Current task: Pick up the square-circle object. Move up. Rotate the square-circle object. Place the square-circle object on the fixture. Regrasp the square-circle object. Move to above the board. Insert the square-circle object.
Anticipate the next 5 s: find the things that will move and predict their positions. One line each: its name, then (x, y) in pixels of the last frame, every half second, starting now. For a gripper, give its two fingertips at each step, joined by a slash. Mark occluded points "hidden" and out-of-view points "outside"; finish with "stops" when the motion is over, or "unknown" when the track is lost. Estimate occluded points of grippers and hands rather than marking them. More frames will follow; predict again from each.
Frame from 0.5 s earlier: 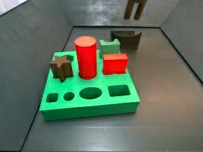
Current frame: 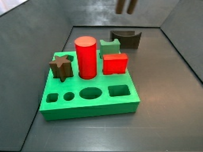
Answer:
brown square-circle two-pronged peg: (127, 2) (109, 3) (91, 3) (93, 4) (97, 5) (97, 5) (97, 7) (99, 10) (89, 15) (66, 24) (50, 39)
gripper: outside outside outside outside outside outside outside outside outside (65, 16)/(66, 8) (45, 36)/(48, 25)

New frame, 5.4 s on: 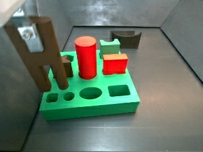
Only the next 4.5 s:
brown square-circle two-pronged peg: (39, 51) (32, 65) (36, 67) (46, 66) (45, 65) (46, 64) (43, 66) (52, 67) (55, 74) (53, 81)
gripper: (39, 50)/(43, 38) (31, 66)/(36, 53) (37, 67)/(41, 55) (46, 66)/(50, 55) (44, 65)/(49, 54) (46, 63)/(50, 52) (41, 67)/(47, 55) (53, 69)/(56, 58) (53, 78)/(57, 67) (51, 87)/(54, 74)

